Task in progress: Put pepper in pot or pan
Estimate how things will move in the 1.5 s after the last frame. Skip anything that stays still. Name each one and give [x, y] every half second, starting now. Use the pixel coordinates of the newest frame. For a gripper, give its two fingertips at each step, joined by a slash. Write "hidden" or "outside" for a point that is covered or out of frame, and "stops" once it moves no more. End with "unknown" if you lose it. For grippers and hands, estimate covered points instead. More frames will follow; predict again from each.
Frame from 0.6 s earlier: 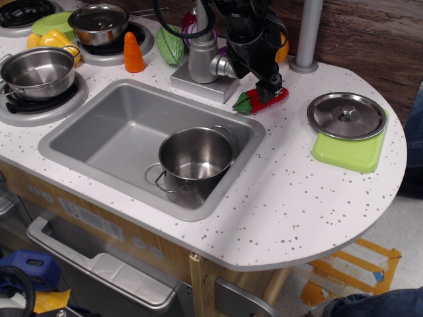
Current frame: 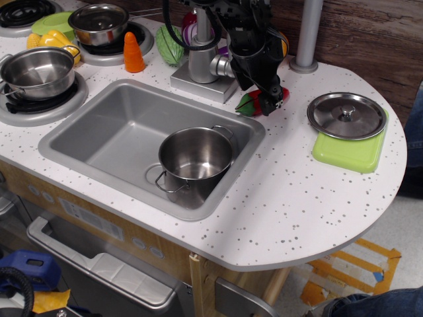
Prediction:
red chili pepper: [262, 102] [263, 103] [252, 105] [241, 86]
black robot gripper: [245, 90]/[267, 115] [251, 95]/[268, 114] [243, 101]/[258, 117] [231, 86]/[247, 100]

